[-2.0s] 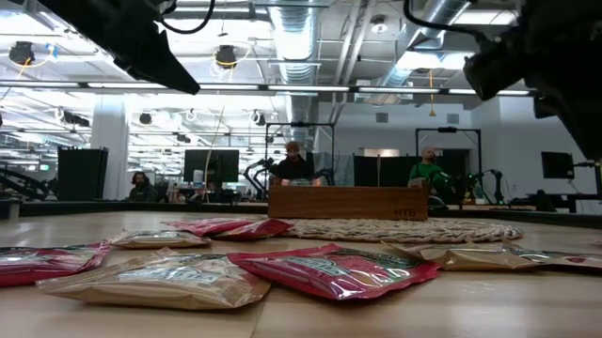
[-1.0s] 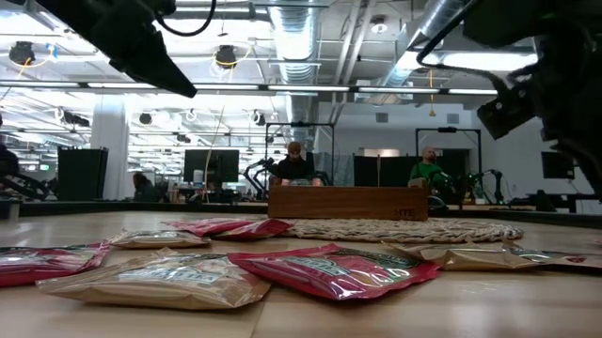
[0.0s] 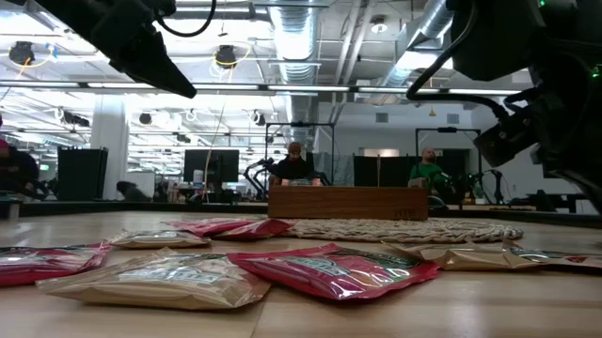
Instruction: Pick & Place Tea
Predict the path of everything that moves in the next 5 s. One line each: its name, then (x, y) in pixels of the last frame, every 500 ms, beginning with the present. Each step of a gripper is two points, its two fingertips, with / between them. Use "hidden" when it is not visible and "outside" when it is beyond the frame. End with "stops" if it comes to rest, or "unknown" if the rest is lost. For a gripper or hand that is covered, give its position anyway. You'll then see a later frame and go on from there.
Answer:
orange tea packet: hidden (579, 239) (579, 239) (574, 240) (561, 240) (570, 187) (435, 107) (376, 81) (360, 67) stops
robot's left gripper: (196, 95)/(196, 93) (196, 95)/(196, 93) (196, 95)/(196, 93) (194, 96)/(194, 93) (194, 96)/(194, 94) (198, 92)/(198, 88) (221, 47)/(221, 38) (267, 39)/(269, 30) (299, 35)/(302, 18) (340, 37)/(348, 16) (341, 46)/(350, 27)
robot's right gripper: outside (580, 188)/(580, 188) outside outside/(599, 247) (580, 261)/(579, 260) (594, 181)/(594, 181) (440, 107)/(440, 107) (385, 81)/(385, 81) (370, 70)/(370, 70) stops

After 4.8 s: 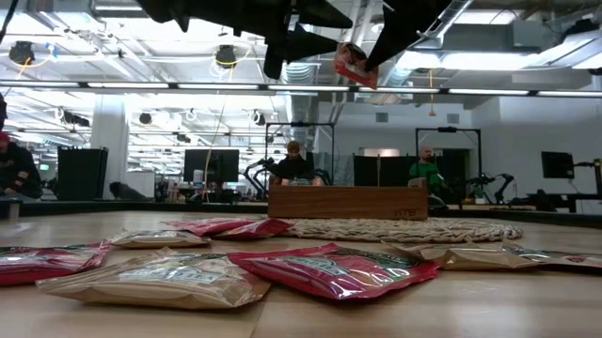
orange tea packet: (357, 65) (358, 61) (357, 63) (352, 65) (343, 81) (332, 106) (320, 132) (307, 158) (301, 174) (300, 182) (299, 185)
robot's left gripper: (341, 46)/(350, 26) (338, 49)/(348, 30) (341, 45)/(351, 25) (341, 57)/(349, 41) (344, 55)/(344, 55) (333, 77)/(334, 77) (308, 115)/(308, 115) (297, 130)/(297, 130) (298, 155)/(298, 155) (295, 161)/(295, 161) (293, 161)/(293, 161)
robot's right gripper: (368, 68)/(368, 68) (369, 67)/(369, 67) (367, 67)/(367, 67) (366, 67)/(366, 67) (364, 66)/(364, 66) (373, 77)/(376, 75) stops

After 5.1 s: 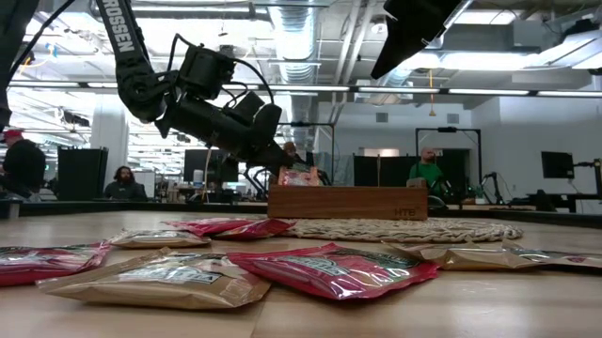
robot's left gripper: (291, 162)/(291, 162) (293, 163)/(293, 163) (289, 163)/(289, 163) (294, 163)/(294, 163) (293, 164)/(296, 162) (284, 163)/(290, 157) (252, 160)/(257, 155) (220, 131)/(223, 121) (217, 121)/(218, 109) stops
robot's right gripper: (374, 78)/(377, 76) (374, 78)/(377, 76) (373, 77)/(376, 75) (373, 77)/(376, 75) (373, 78)/(377, 77) (375, 79)/(378, 77) (383, 85)/(385, 83) (497, 89)/(492, 103) outside outside outside

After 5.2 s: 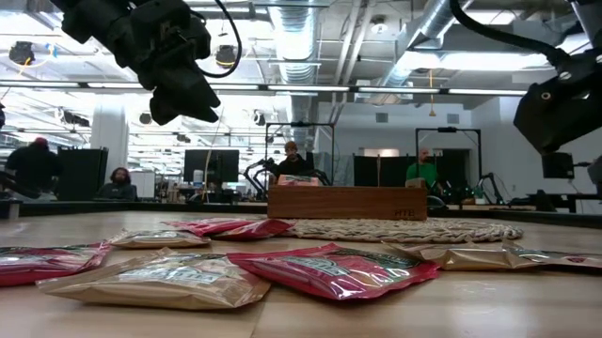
orange tea packet: hidden hidden hidden (523, 161) (400, 85) (346, 56) (340, 56) (338, 59) (336, 61) (329, 53) (320, 39)
robot's left gripper: (218, 119)/(219, 106) (218, 119)/(219, 106) (217, 119)/(219, 106) (235, 98)/(236, 83) (265, 33)/(266, 13) (309, 58)/(313, 41) (325, 42)/(329, 23) (331, 55)/(335, 37) (332, 50)/(333, 50) (326, 68)/(326, 68) (322, 74)/(322, 74)
robot's right gripper: outside outside outside (527, 152)/(527, 152) (390, 70)/(390, 70) (343, 54)/(343, 54) (340, 53)/(340, 53) (336, 51)/(336, 51) (336, 51)/(336, 51) (339, 54)/(340, 49) (357, 37)/(358, 37)

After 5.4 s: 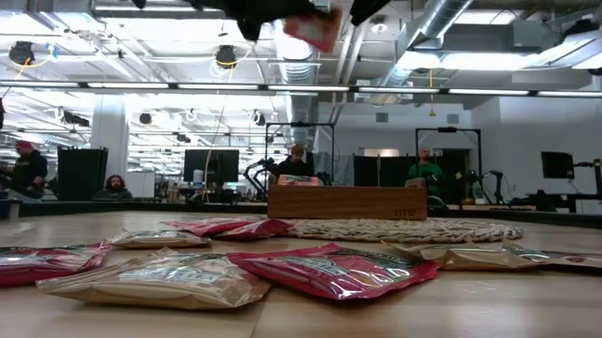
orange tea packet: (313, 27) (310, 20) (311, 18) (315, 27) (316, 35) (318, 57) (305, 104) (293, 136) (297, 151) (301, 166) (302, 164)
robot's left gripper: (312, 8)/(312, 8) outside outside (304, 14)/(306, 12) (305, 14)/(307, 11) (280, 25)/(278, 15) (211, 14)/outside (195, 12)/outside (195, 15)/outside stops
robot's right gripper: (353, 16)/(353, 24) outside/(333, 14) (334, 7)/(334, 8) (336, 13)/(336, 13) (336, 13)/(336, 13) (337, 38)/(337, 38) (315, 93)/(315, 93) (309, 161)/(309, 161) (319, 166)/(319, 166) (322, 161)/(322, 161) (326, 158)/(326, 158)

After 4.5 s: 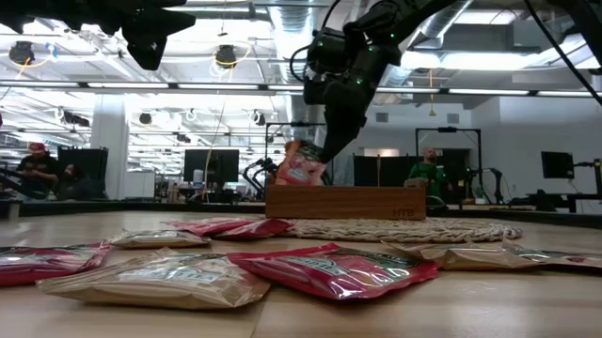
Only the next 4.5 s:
orange tea packet: (301, 166) (302, 164) (296, 168) (291, 174) (291, 178) (292, 178) (291, 177) (290, 172) (289, 177) (288, 182)
robot's right gripper: (322, 161)/(322, 161) (326, 158)/(326, 158) (316, 167)/(316, 167) (306, 170)/(306, 170) (305, 169)/(305, 170) (303, 169)/(303, 170) (296, 166)/(296, 166) (289, 152)/(289, 152) (285, 146)/(285, 146) (284, 156)/(284, 156)

